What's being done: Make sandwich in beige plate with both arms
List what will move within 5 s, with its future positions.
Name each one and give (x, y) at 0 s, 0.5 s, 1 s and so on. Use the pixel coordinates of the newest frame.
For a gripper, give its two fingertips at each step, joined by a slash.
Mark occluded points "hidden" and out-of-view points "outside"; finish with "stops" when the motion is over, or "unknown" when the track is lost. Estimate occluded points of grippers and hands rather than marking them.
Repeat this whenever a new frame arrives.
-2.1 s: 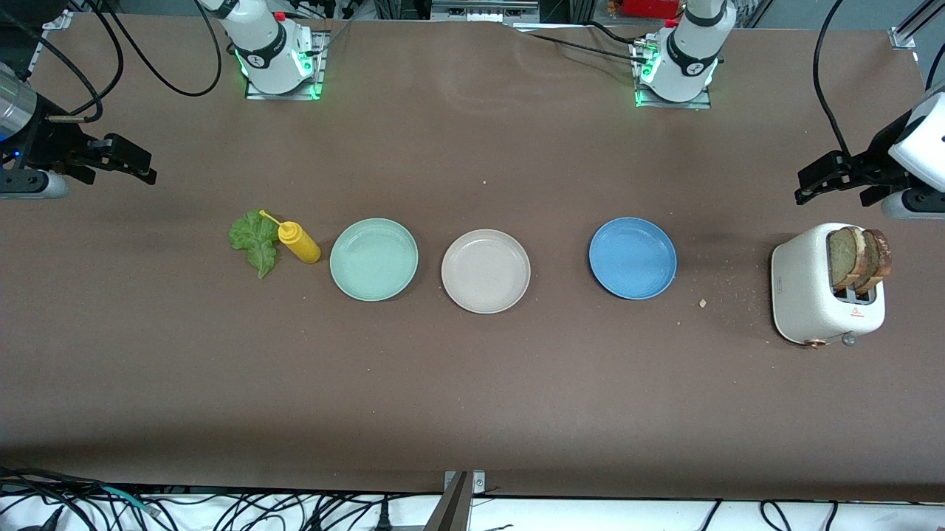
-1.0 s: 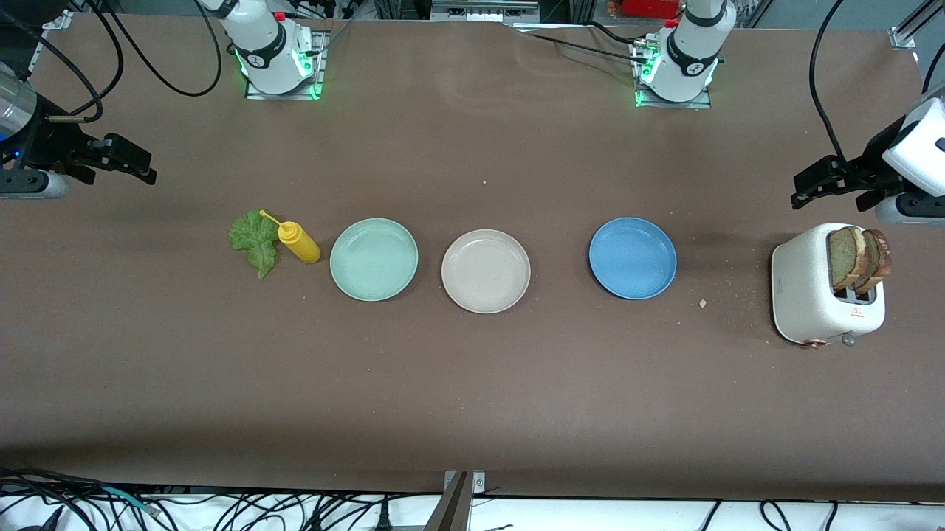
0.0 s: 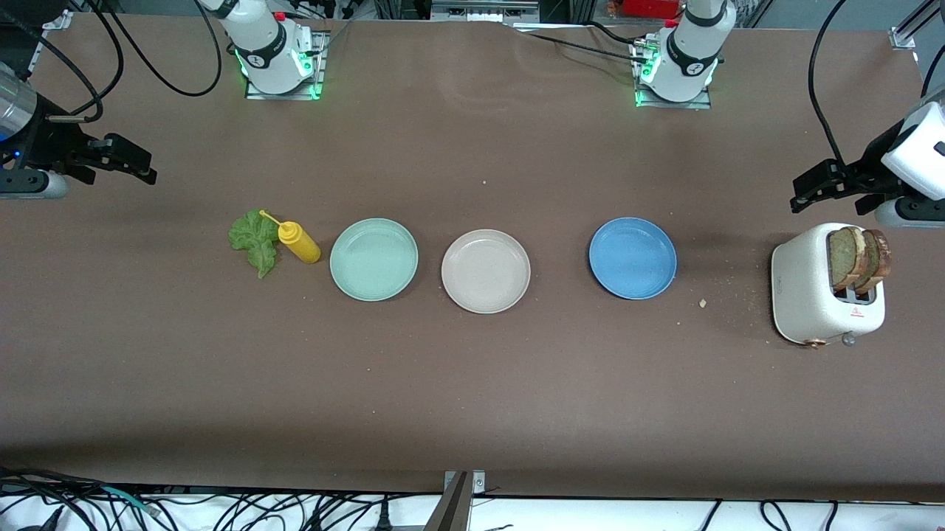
robot's left gripper: (795, 206)/(855, 208) (795, 206)/(855, 208) (795, 206)/(855, 208) (794, 208)/(854, 210) (798, 223)/(855, 222) (825, 248)/(880, 246) (834, 255)/(884, 256) (831, 261)/(879, 263) (829, 261)/(875, 263) (823, 260)/(867, 263) (845, 259)/(857, 261)
robot's right gripper: (95, 179)/(151, 179) (100, 179)/(157, 179) (101, 179)/(158, 179) (101, 179)/(158, 179) (101, 179)/(158, 179) (100, 179)/(157, 179) (101, 179)/(157, 179) (107, 183)/(163, 182) stops

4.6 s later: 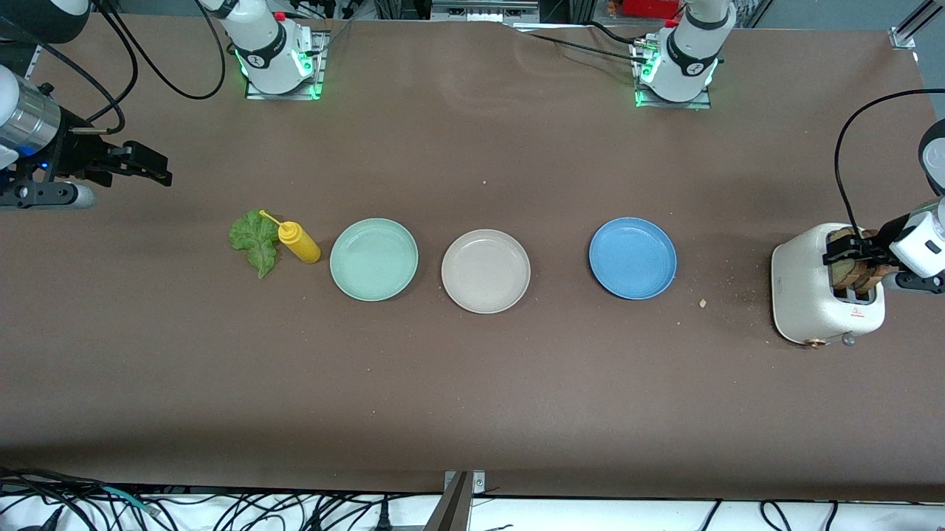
brown bread slice: (843, 261) (843, 261) (844, 253) (846, 244) (770, 238) (663, 231) (578, 228) (515, 240) (488, 254) (486, 261) (488, 267)
robot's left gripper: (827, 260)/(864, 263) (848, 259)/(855, 260) (867, 255)/(872, 256) (882, 238)/(887, 240) (788, 236)/(792, 238) (665, 236)/(668, 238) (593, 229)/(596, 231) (526, 245)/(529, 246) (488, 261)/(491, 262) (489, 264)/(496, 266) (489, 266)/(508, 272)
robot's right gripper: (112, 181)/(167, 181) (114, 180)/(169, 180) (125, 187)/(178, 181) (118, 210)/(162, 188) (154, 232)/(179, 195) (209, 255)/(218, 214) (252, 266)/(252, 226) (274, 267)/(270, 228) (296, 267)/(292, 230) (306, 258)/(302, 231) (305, 250)/(304, 238)

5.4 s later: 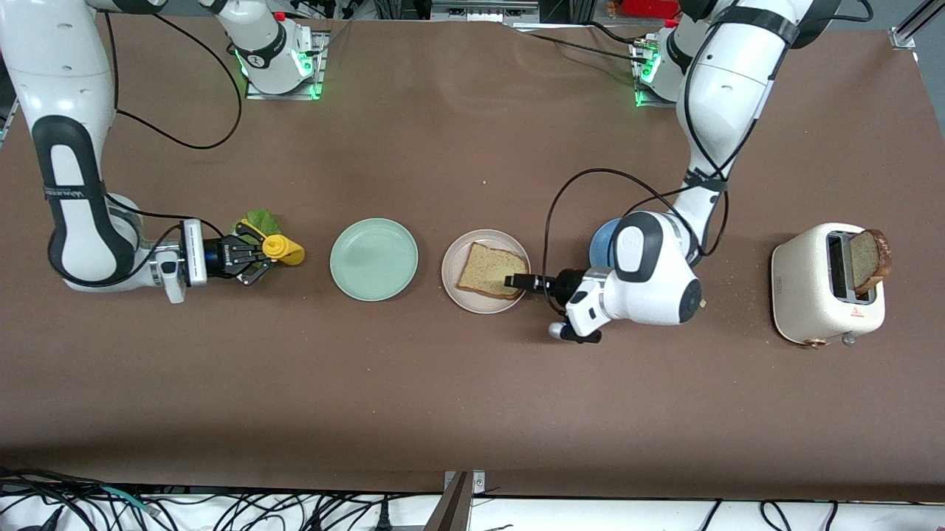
yellow mustard bottle: (282, 249) (282, 252) (322, 247) (363, 242) (380, 229) (387, 213) (386, 207) (375, 211) (368, 225) (340, 252) (310, 255)
robot's left gripper: (507, 281)/(531, 286) (553, 300)/(585, 305) (640, 310)/(674, 314) (705, 298)/(749, 303) (766, 289)/(818, 294) (808, 265)/(865, 267) (804, 221)/(865, 225) (799, 181)/(862, 187) (802, 173)/(866, 179) (809, 181)/(872, 184) (809, 184)/(872, 187)
robot's right gripper: (290, 251)/(290, 248) (289, 253)/(288, 250) (330, 258)/(330, 256) (360, 246)/(361, 244) (369, 239)/(369, 237) (380, 218)/(380, 216) (385, 213)/(386, 211) (380, 216)/(381, 214) (363, 229)/(364, 227) (327, 249)/(329, 246) (307, 257)/(307, 254)

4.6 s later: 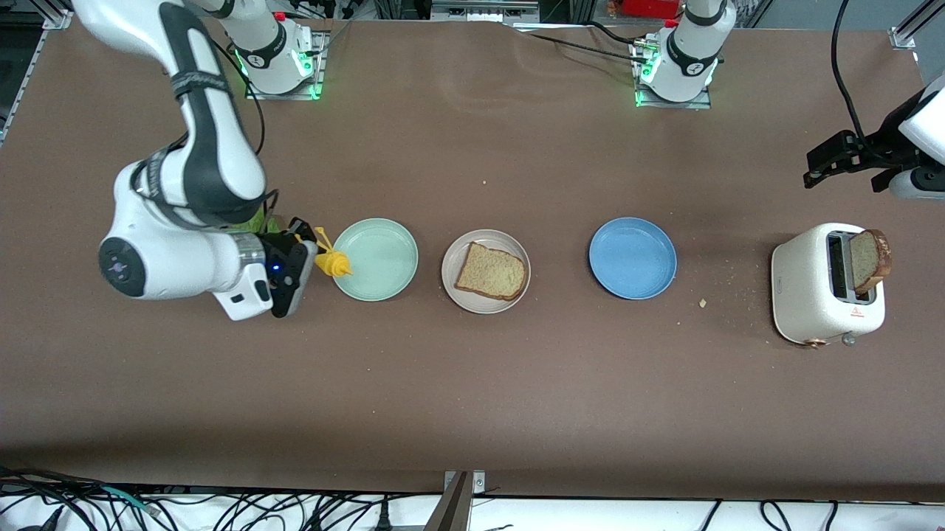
yellow mustard bottle: (328, 260) (304, 253) (288, 246) (292, 243) (300, 246) stops
robot's left gripper: (808, 181)/(871, 185) (810, 184)/(873, 187) (814, 188)/(877, 190) (814, 188)/(877, 191) (810, 191)/(872, 194) (807, 192)/(869, 195) (802, 195)/(863, 199) (799, 197)/(859, 200) stops
robot's right gripper: (320, 253)/(321, 251) (300, 256)/(300, 253) (290, 246)/(290, 243) (303, 245)/(302, 243) (308, 248)/(308, 246) (311, 253)/(308, 240) (280, 261)/(274, 232) (224, 252)/(219, 219) (196, 253)/(202, 221) (200, 250)/(218, 225) (217, 250)/(241, 232)

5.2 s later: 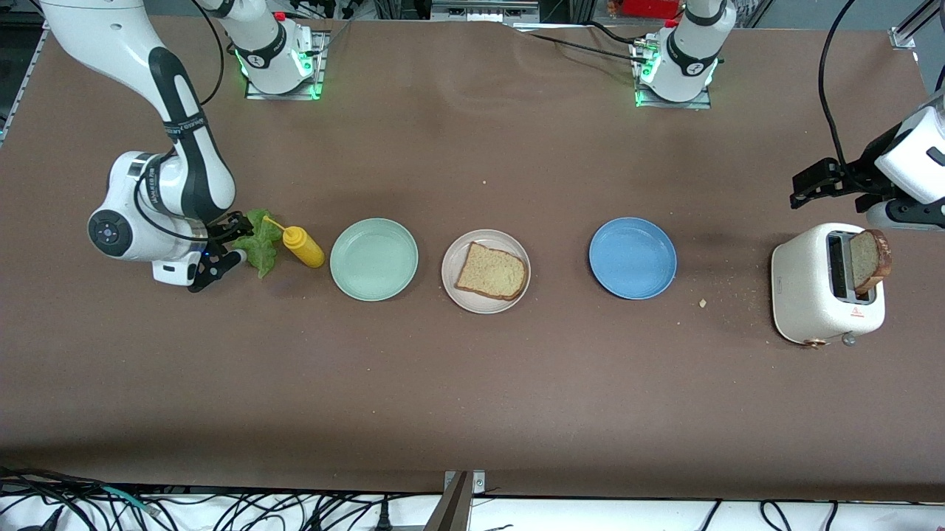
green lettuce leaf: (255, 242) (255, 242) (255, 248) (255, 255) (230, 256) (185, 251) (262, 246) (360, 250) (442, 261) (484, 269) (493, 273)
robot's right gripper: (223, 249)/(247, 232) (230, 247)/(254, 232) (244, 240)/(249, 236) (243, 244)/(244, 244) (214, 250)/(216, 249) (168, 236)/(170, 235) (253, 225)/(255, 224) (361, 230)/(363, 230) (454, 241)/(456, 242) (491, 251)/(493, 252) (496, 255)/(500, 256)

